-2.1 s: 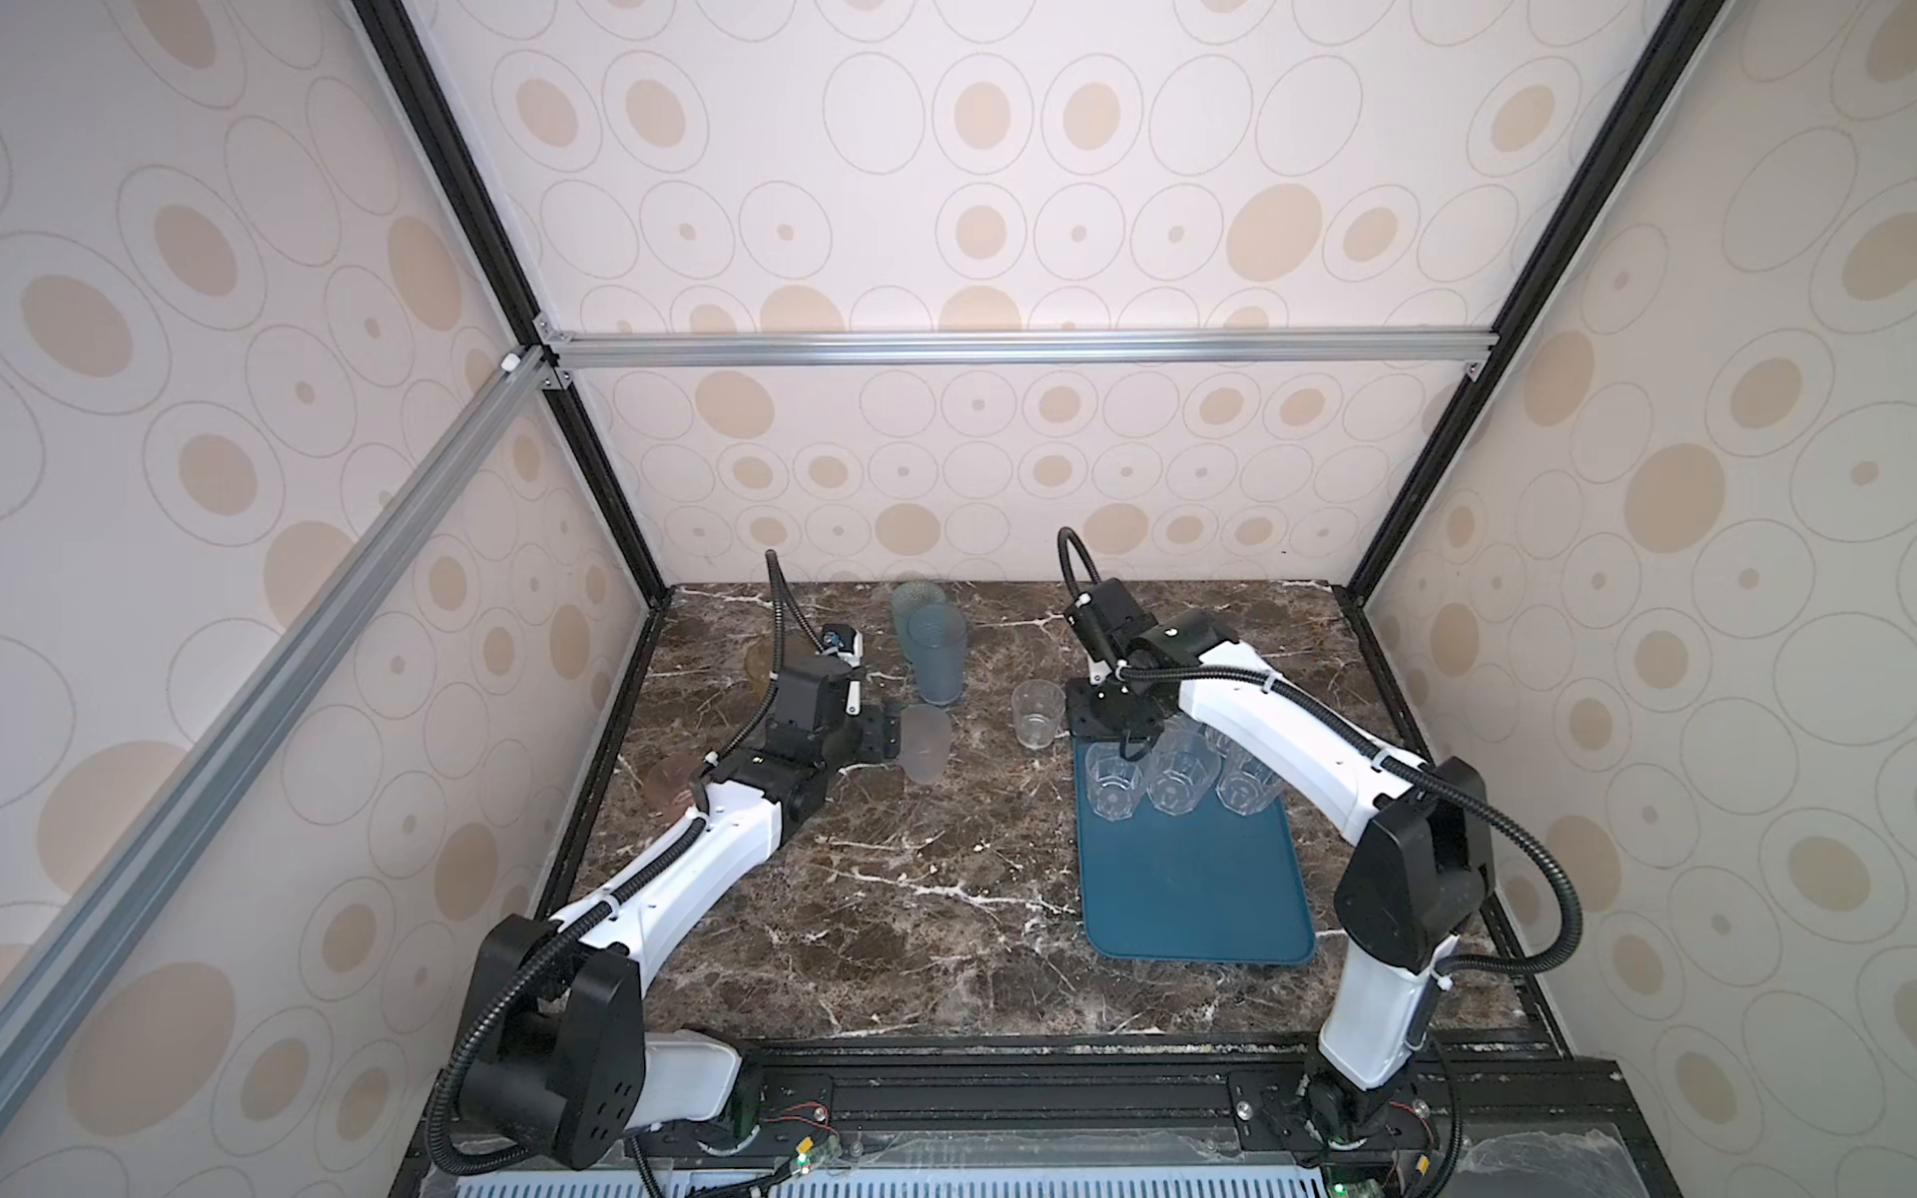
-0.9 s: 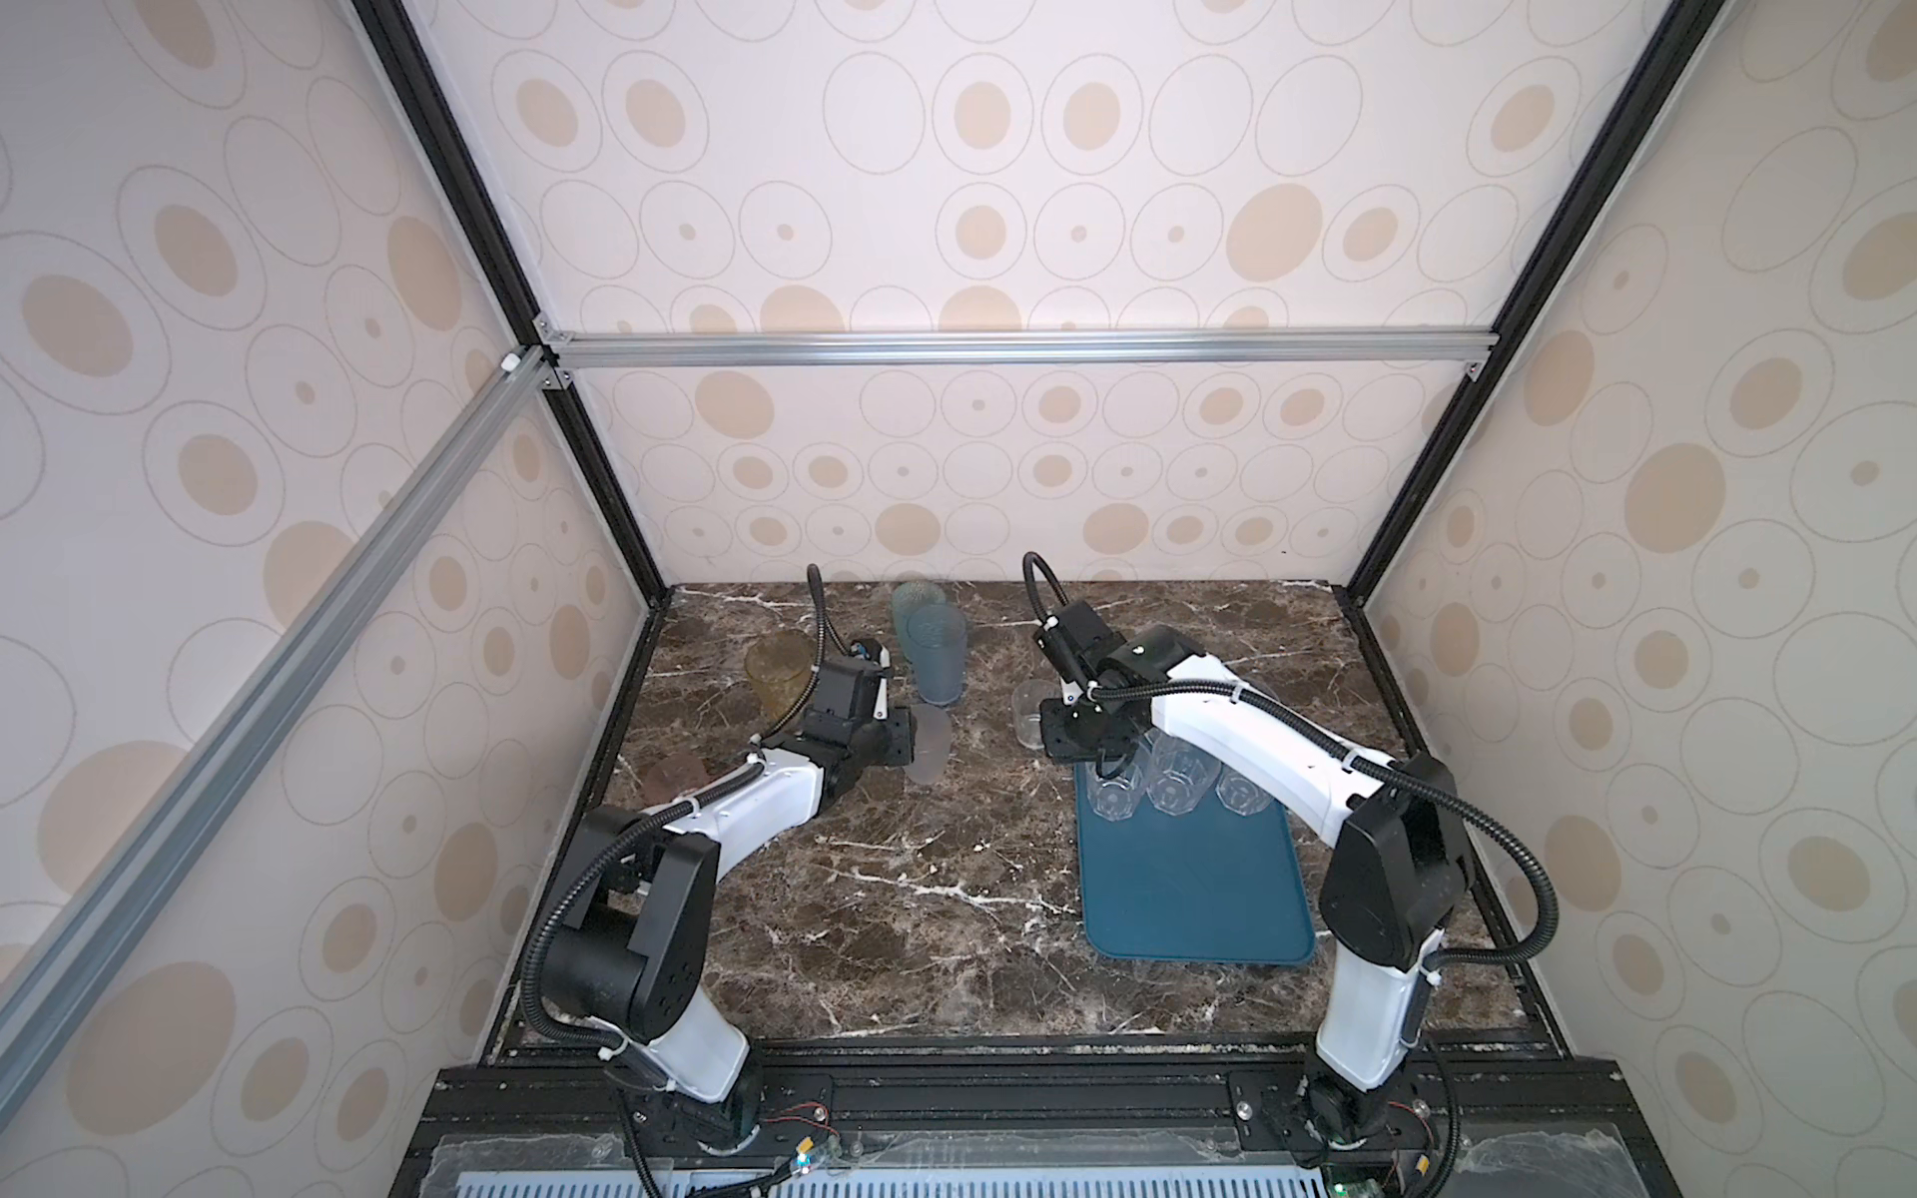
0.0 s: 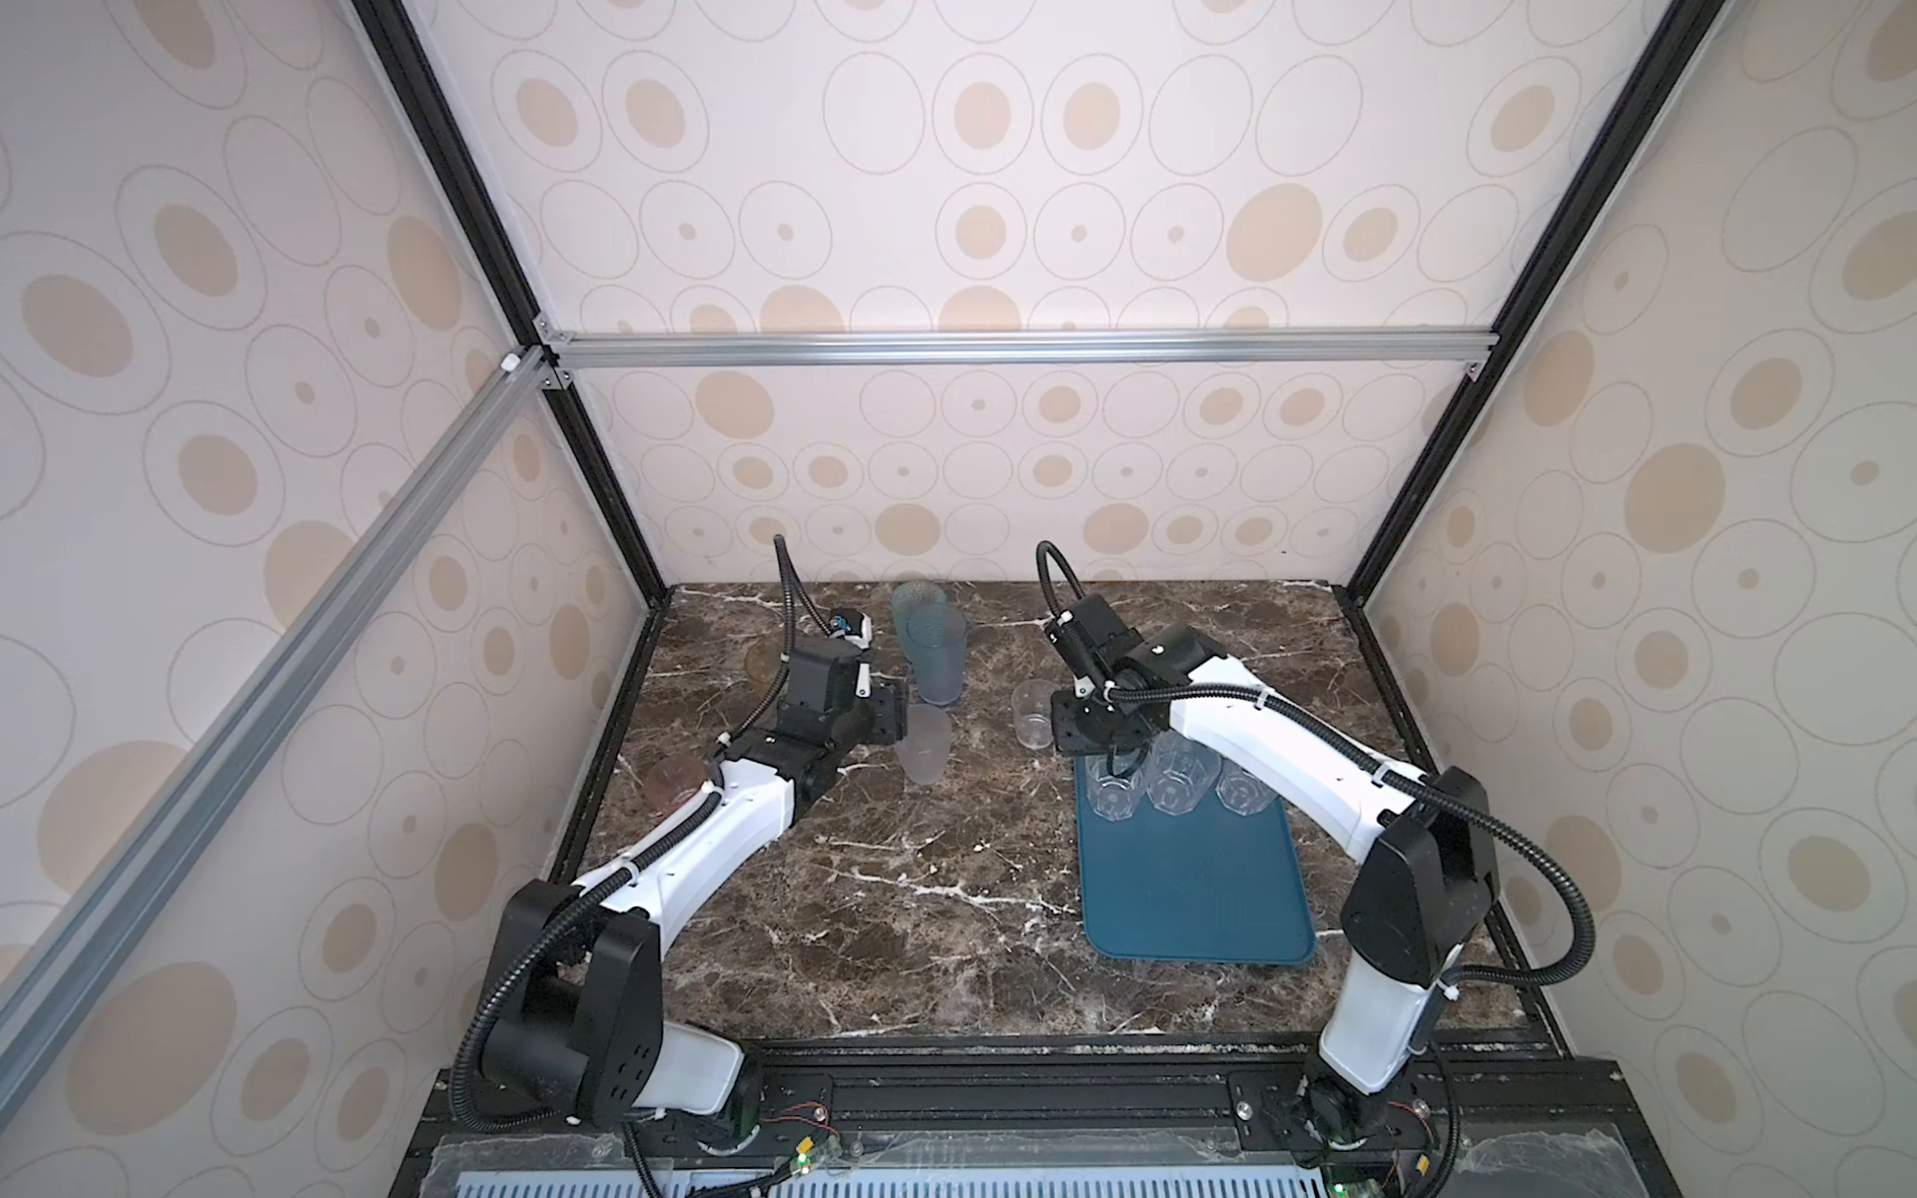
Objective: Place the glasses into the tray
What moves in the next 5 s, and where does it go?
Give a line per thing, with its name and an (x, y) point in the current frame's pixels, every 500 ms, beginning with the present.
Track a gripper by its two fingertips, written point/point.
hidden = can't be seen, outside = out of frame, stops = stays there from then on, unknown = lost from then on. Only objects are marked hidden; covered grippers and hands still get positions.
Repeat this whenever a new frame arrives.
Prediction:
robot's left gripper: (862, 694)/(908, 692) (869, 723)/(912, 721) (889, 738)/(920, 737) (905, 741)/(922, 740) (895, 739)/(931, 739) (823, 639)/(875, 635) (807, 686)/(860, 680) (825, 724)/(874, 713) stops
robot's right gripper: (1064, 740)/(1089, 739) (1068, 742)/(1093, 740) (1066, 742)/(1092, 741) (1064, 742)/(1090, 742) (1068, 730)/(1094, 729) (1038, 681)/(1064, 681) (1039, 682)/(1064, 682) (1018, 698)/(1043, 700) (950, 734)/(978, 735) (939, 741)/(968, 742) (942, 742)/(965, 743)

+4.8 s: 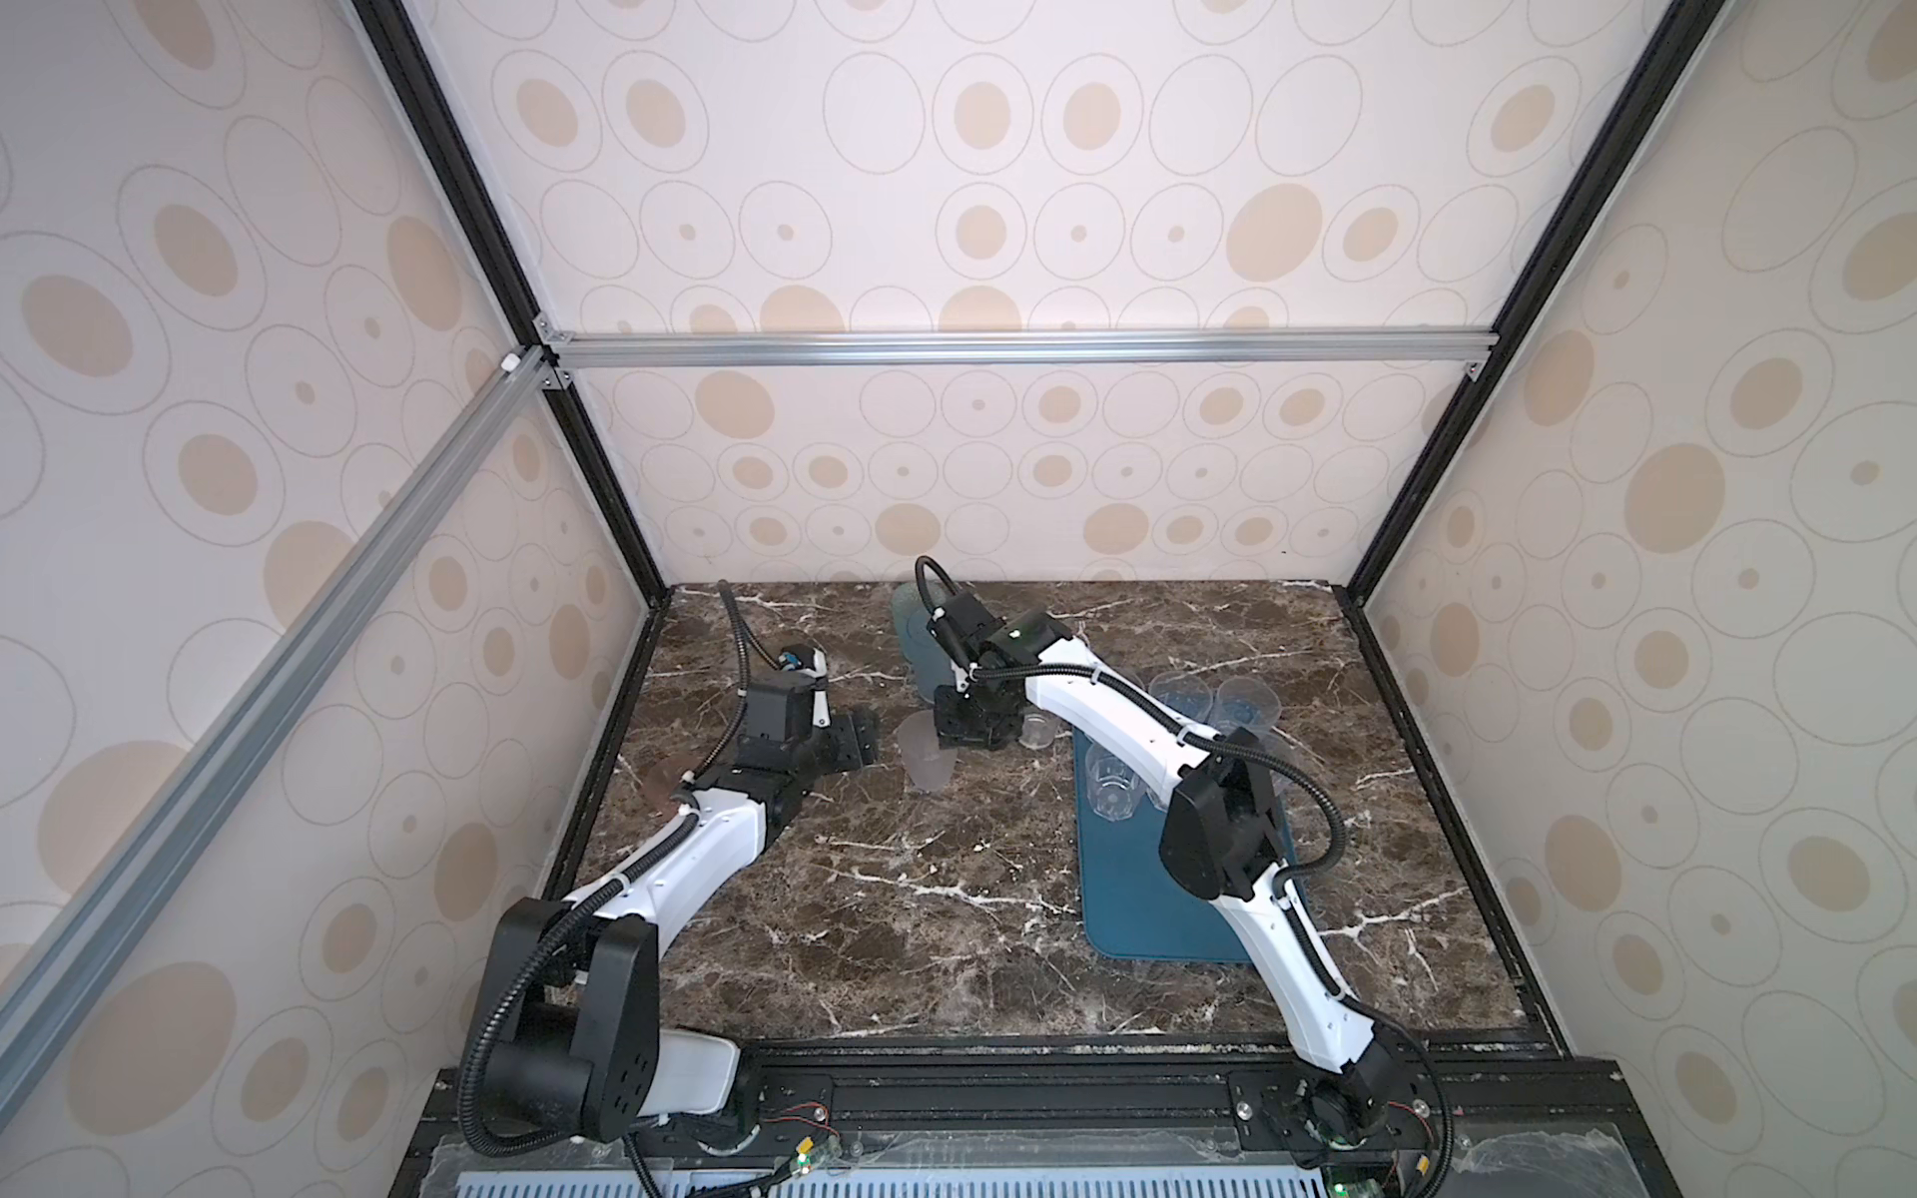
frosted plastic cup: (929, 749) (929, 749) (929, 754) (946, 768) (1019, 804) (1091, 839) (1120, 839) stops
robot's left gripper: (831, 732)/(878, 720) (831, 732)/(878, 720) (830, 735)/(877, 723) (822, 724)/(871, 713) (862, 714)/(914, 710) (931, 745)/(983, 747) (941, 753)/(993, 756) (927, 748)/(984, 752) (915, 741)/(971, 747) (937, 721)/(975, 718) (989, 703)/(1027, 700)
robot's right gripper: (942, 745)/(967, 746) (945, 742)/(963, 743) (950, 744)/(954, 744) (966, 747)/(968, 747) (1039, 778)/(1040, 778) (1150, 840)/(1150, 840) (1159, 829)/(1159, 829) (1147, 821)/(1149, 821) (1125, 811)/(1153, 813) (1116, 777)/(1144, 782) (1116, 781)/(1144, 785)

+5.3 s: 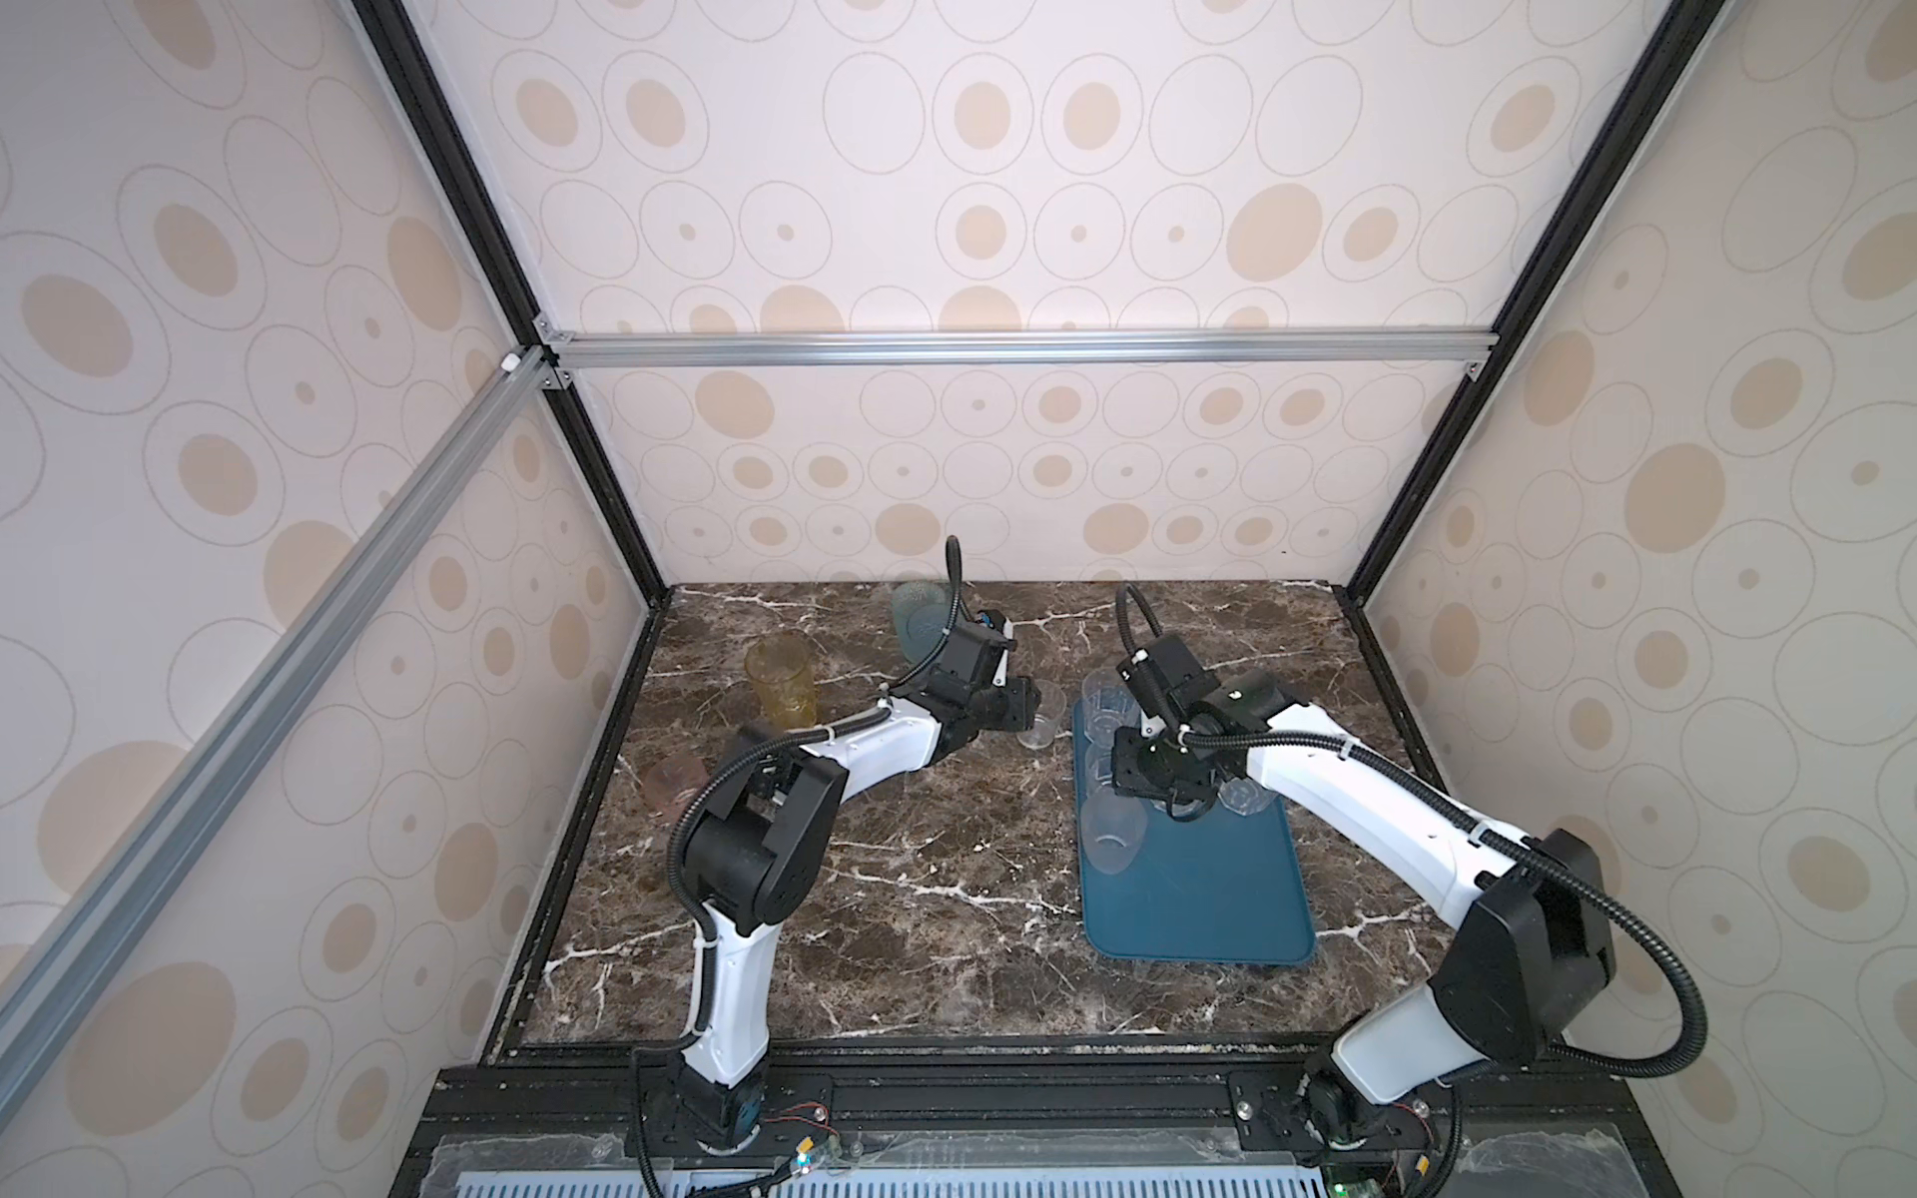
clear glass: (1036, 713) (1036, 713) (1023, 726) (970, 759) (950, 810) (955, 818) (955, 818) (953, 818) (1023, 807) (1118, 794) (1201, 789)
robot's left gripper: (1008, 698)/(1041, 697) (1017, 705)/(1028, 706) (1009, 717)/(1010, 717) (942, 764)/(943, 764) (932, 804)/(934, 805) (935, 814)/(939, 814) (932, 813)/(951, 816) (887, 768)/(923, 772) (839, 774)/(890, 773) (831, 725)/(884, 722) (965, 751)/(1013, 768)
robot's right gripper: (1116, 781)/(1144, 785) (1111, 780)/(1139, 785) (1109, 775)/(1136, 780) (1043, 782)/(1070, 783) (1004, 812)/(1031, 809) (996, 824)/(1022, 822) (985, 825)/(1013, 823) (964, 808)/(994, 806) (975, 817)/(980, 816) (1047, 737)/(1049, 737) (1243, 804)/(1245, 804)

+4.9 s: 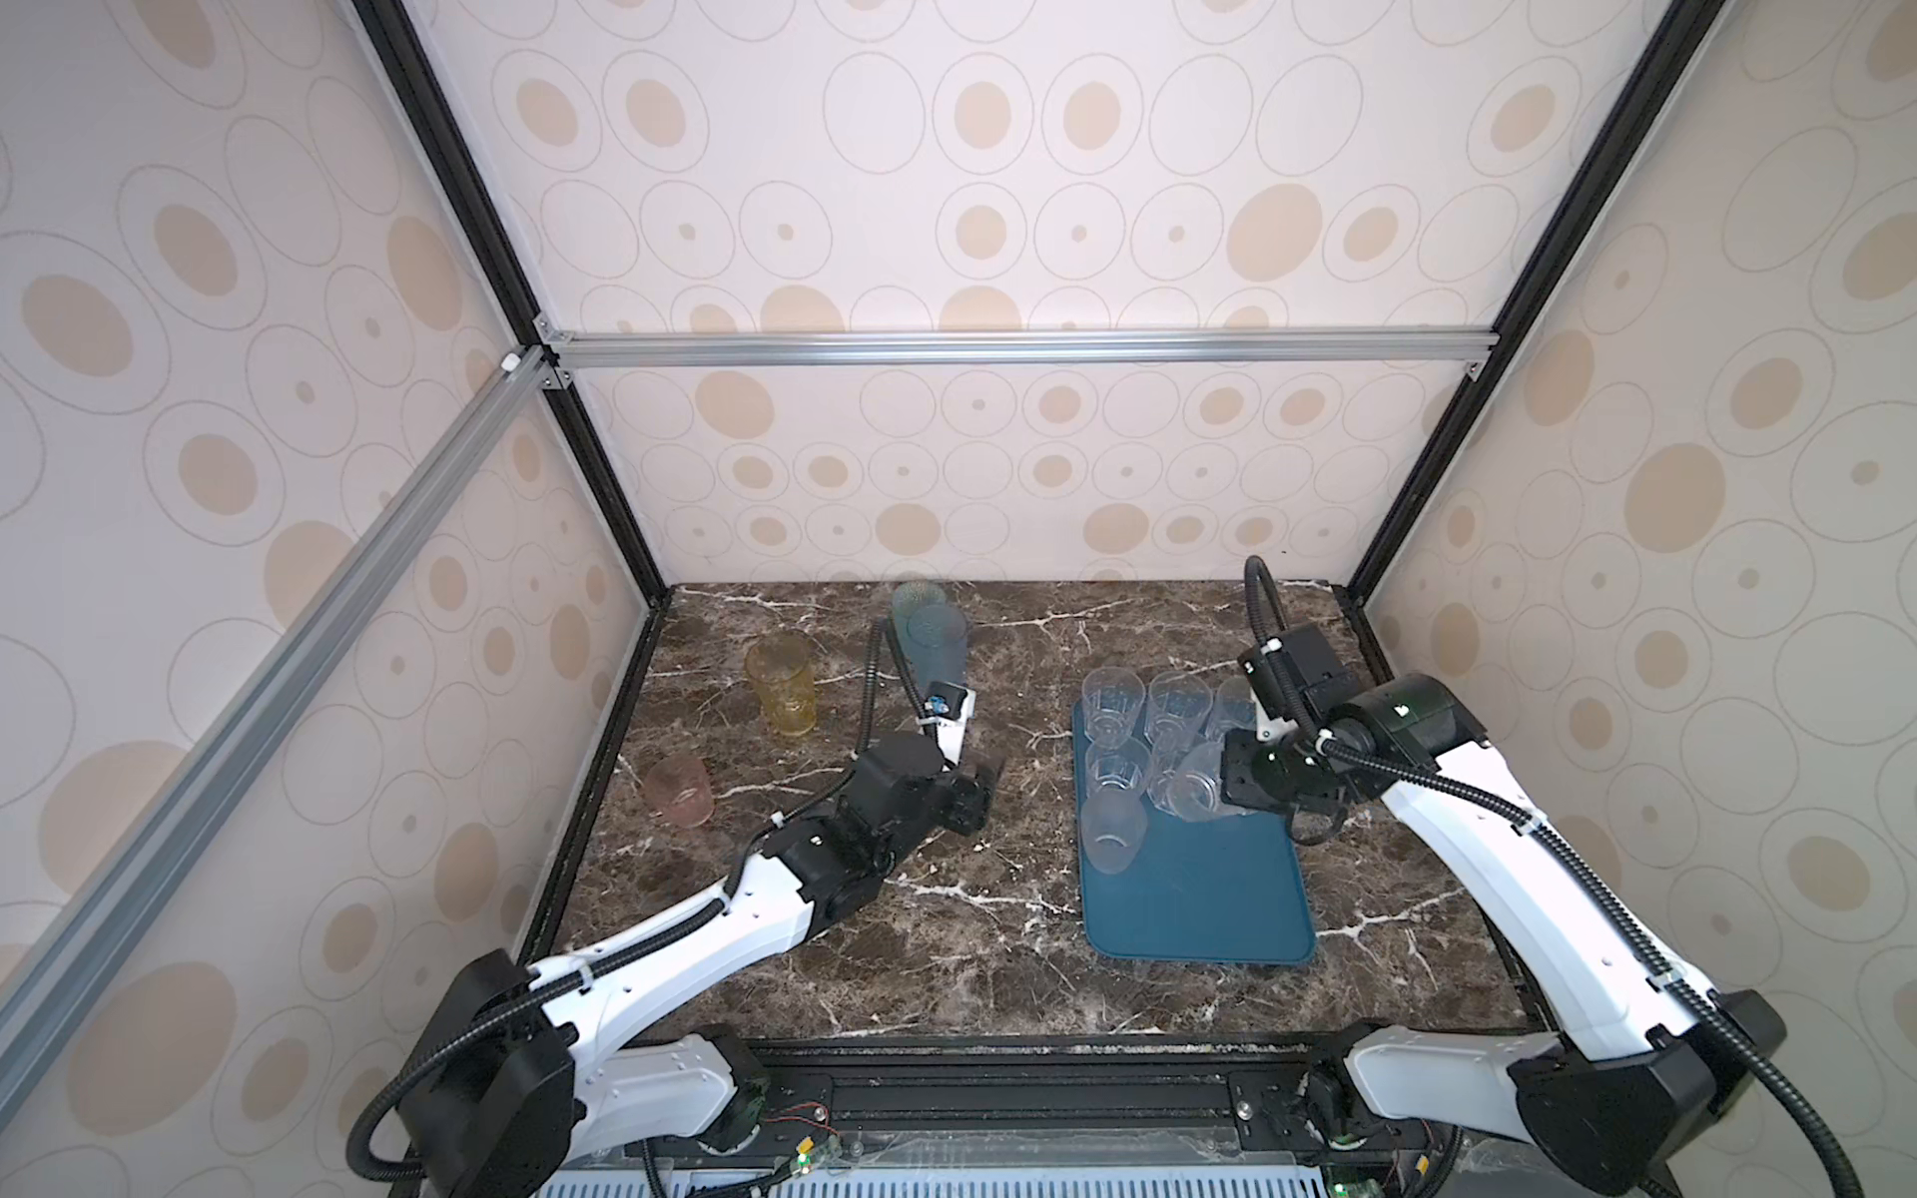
clear glass: (1201, 782) (1196, 837) stops
pink translucent cup: (680, 788) (680, 788) (680, 788) (680, 788) (680, 788) hidden hidden hidden hidden hidden (953, 807)
robot's left gripper: (953, 744)/(1001, 759) (1000, 780)/(1045, 800) (994, 781)/(1040, 801) (980, 776)/(1031, 797) (854, 715)/(911, 722) (699, 744)/(749, 733) (698, 772)/(732, 765) (704, 786)/(715, 783) (725, 780)/(727, 780) (909, 790)/(911, 790) (983, 819)/(984, 820)
robot's right gripper: (1235, 787)/(1237, 787) (1232, 846)/(1233, 846) (1215, 838)/(1216, 838) (1204, 832)/(1229, 834) (1162, 780)/(1191, 785) (1087, 764)/(1119, 766) (1080, 766)/(1111, 768) (1077, 764)/(1108, 766) (1076, 763)/(1107, 765) (1061, 751)/(1092, 753) (1046, 769)/(1077, 770)

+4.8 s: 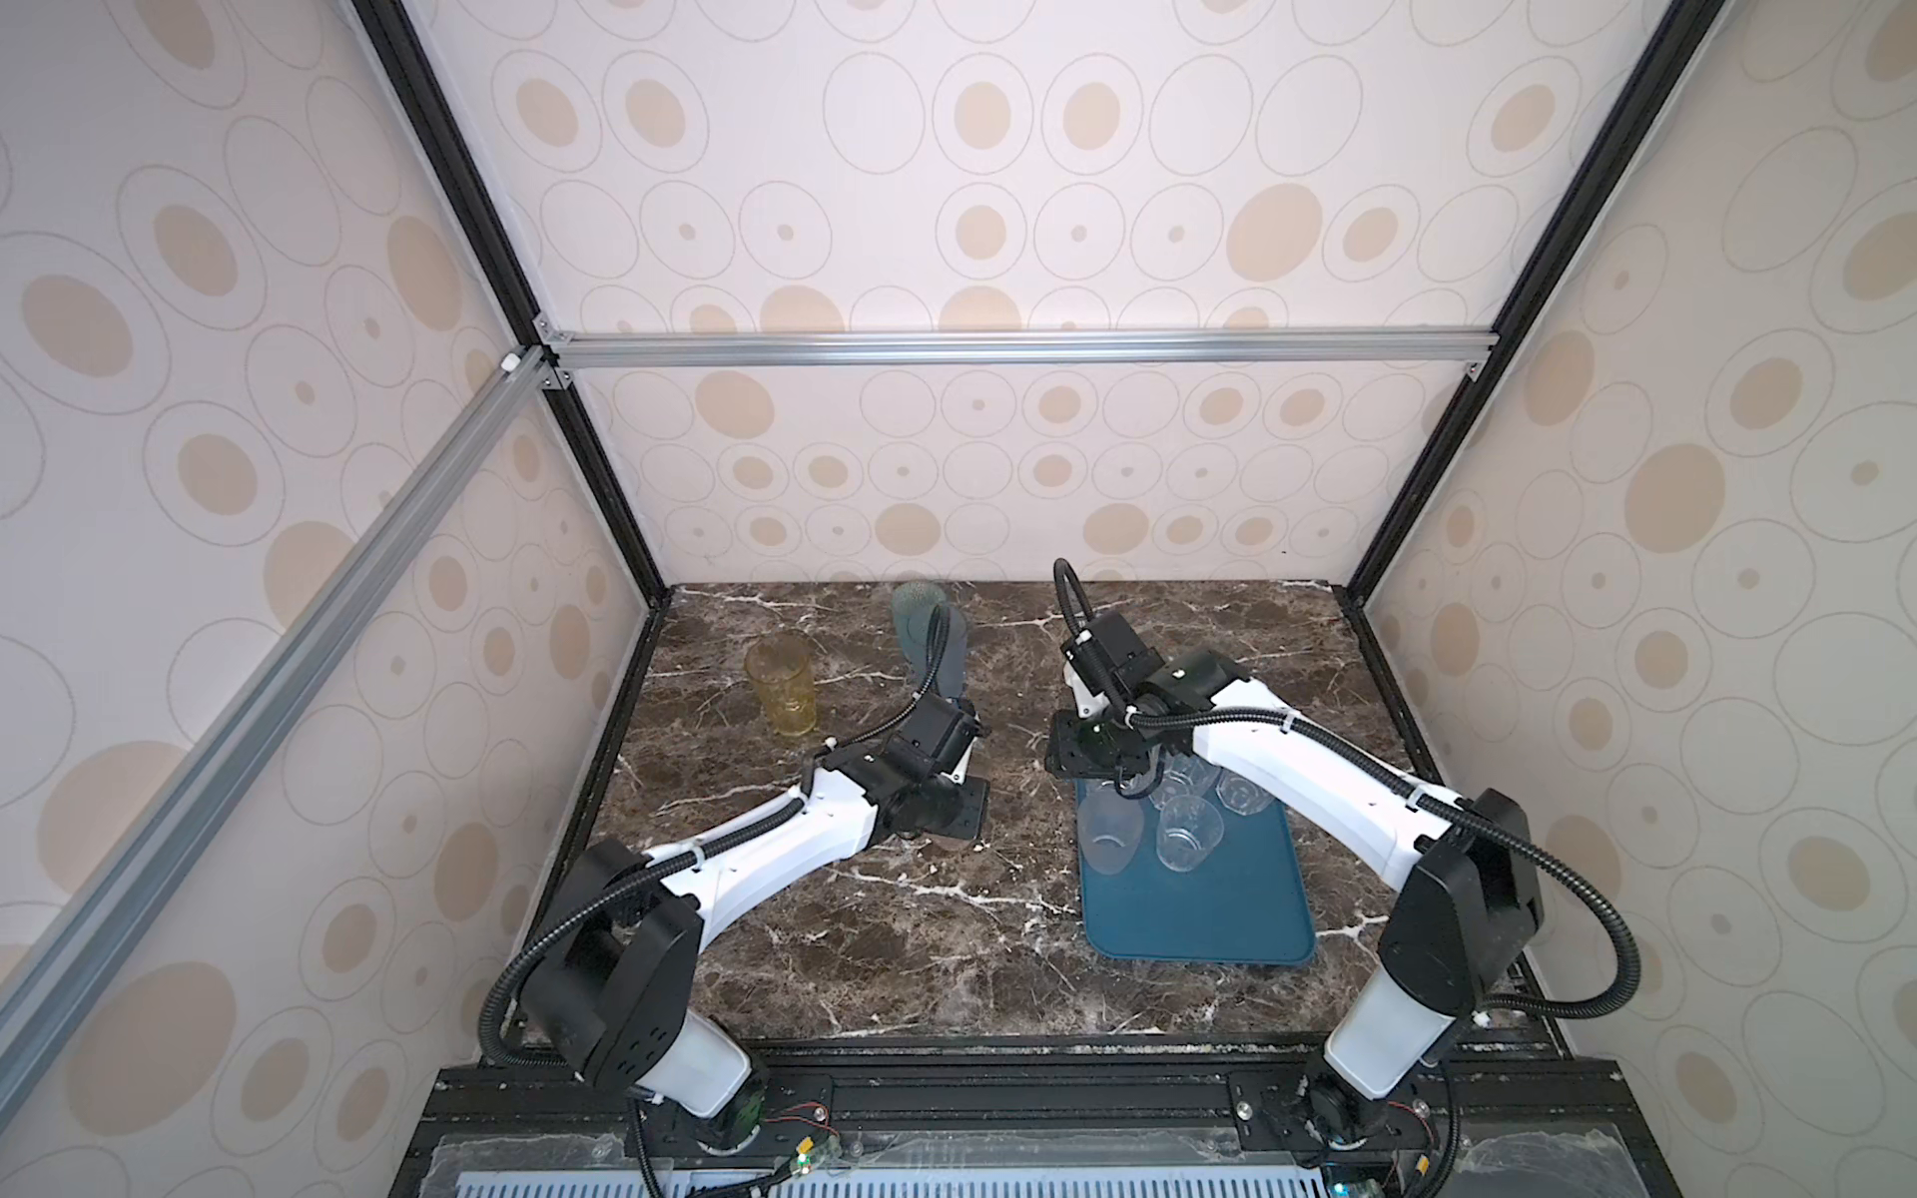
pink translucent cup: (953, 806) (955, 809) (957, 812) (958, 815) (958, 815) (963, 819) (1006, 767) (1231, 782) (1279, 839) (1266, 829) (1259, 824)
robot's left gripper: (972, 810)/(973, 810) (985, 819)/(991, 820) (981, 762)/(1002, 765) (849, 768)/(888, 768) (857, 775)/(902, 772) (854, 776)/(909, 773) (850, 708)/(910, 706) (985, 731)/(1041, 751) (1010, 740)/(1065, 765) (991, 754)/(1049, 780) (984, 754)/(1043, 780)
robot's right gripper: (1048, 764)/(1079, 765) (1045, 771)/(1075, 772) (1038, 782)/(1069, 784) (996, 837)/(1024, 833) (974, 808)/(1001, 805) (989, 819)/(993, 818) (1038, 763)/(1039, 763) (1266, 790)/(1267, 791) (1319, 846)/(1321, 847) (1291, 841)/(1292, 841) (1278, 835)/(1299, 843)

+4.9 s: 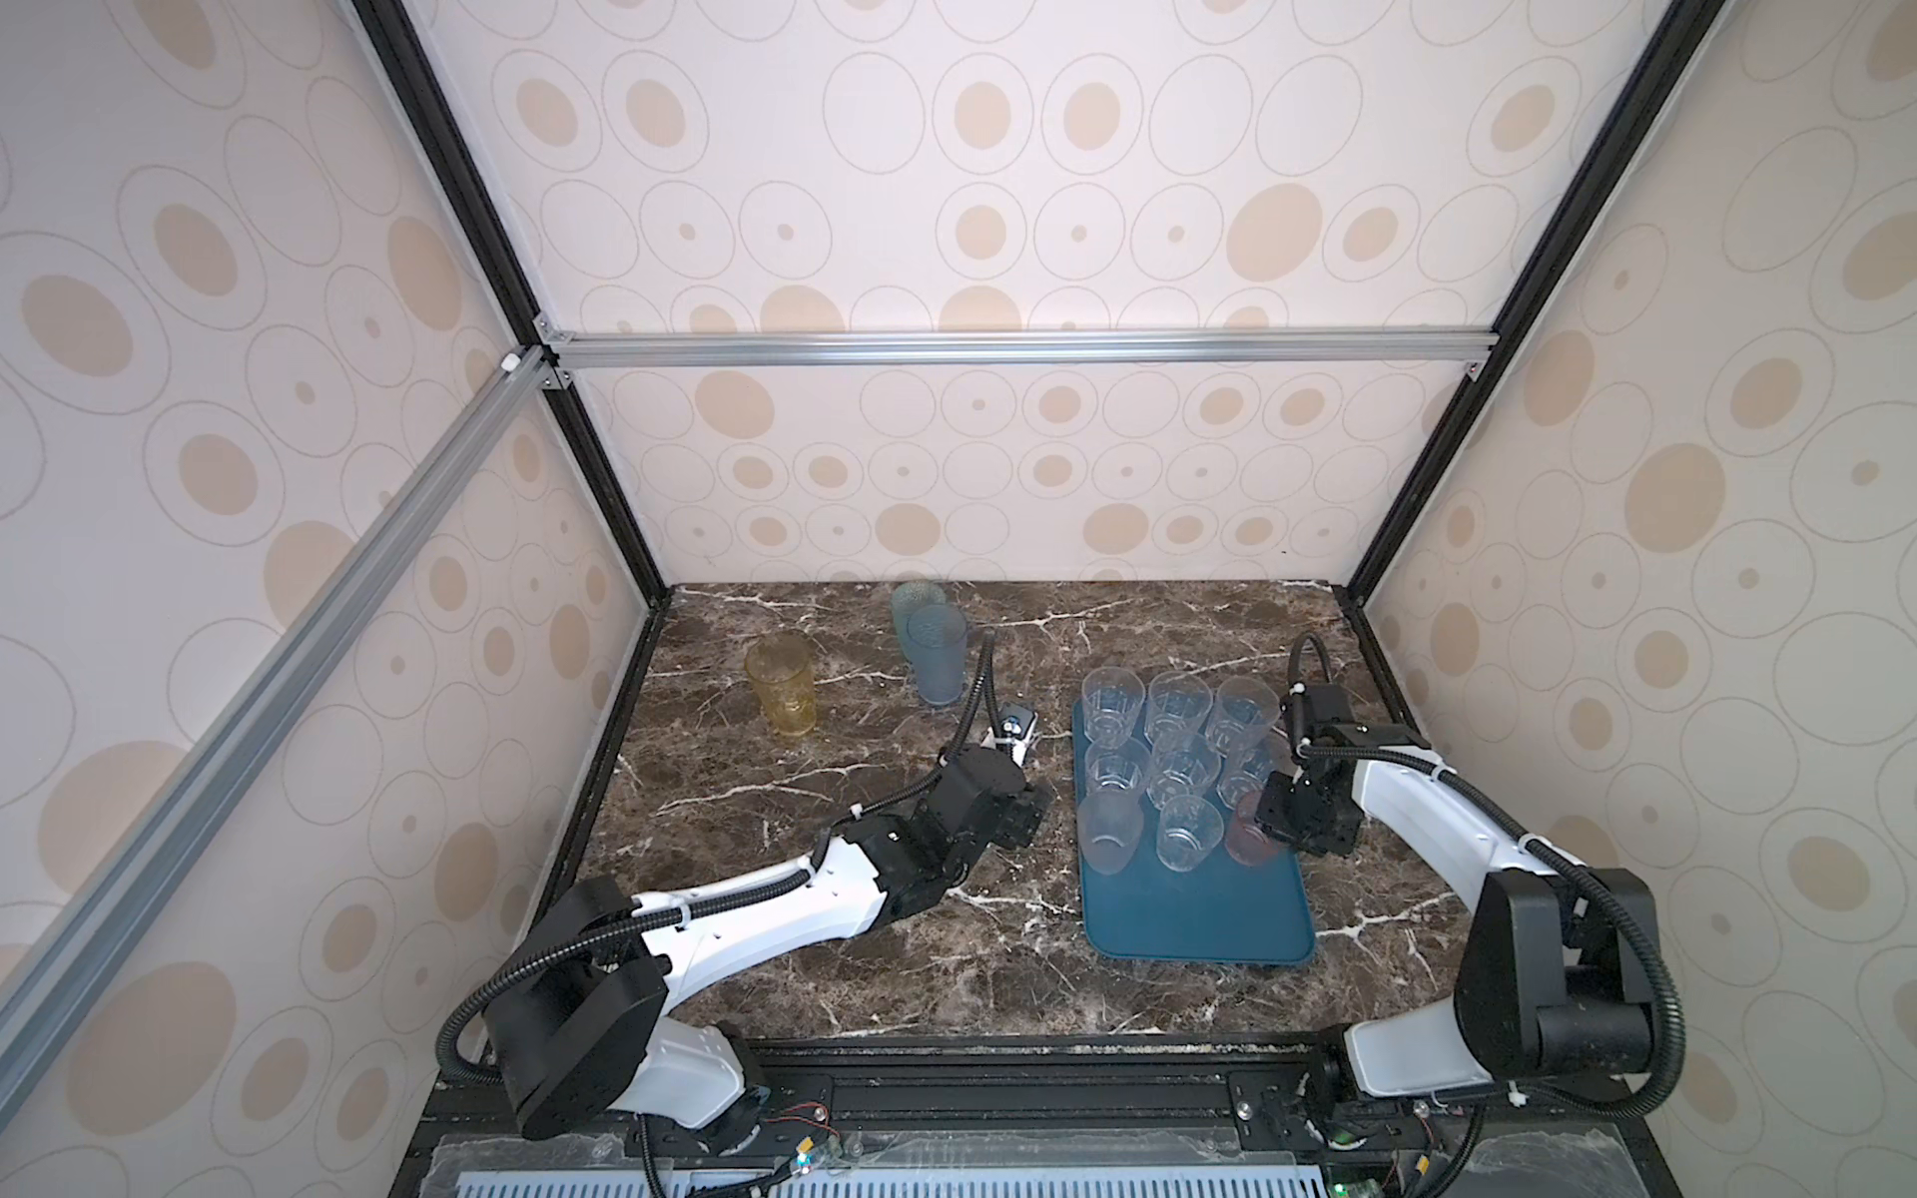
robot's left gripper: (985, 754)/(1044, 780) (968, 733)/(1028, 755) (846, 663)/(898, 662) (870, 617)/(913, 610) (792, 619)/(845, 612) (776, 665)/(831, 658) (776, 678)/(830, 671) (811, 731)/(860, 723) (850, 642)/(899, 635) (880, 604)/(926, 599) (898, 619)/(933, 616)
robot's right gripper: (1282, 835)/(1294, 840) (1275, 797)/(1305, 809) (1142, 734)/(1171, 738) (1078, 745)/(1107, 746) (1062, 752)/(1090, 753) (1041, 749)/(1069, 748) (1034, 748)/(1062, 747) (986, 706)/(1016, 708) stops

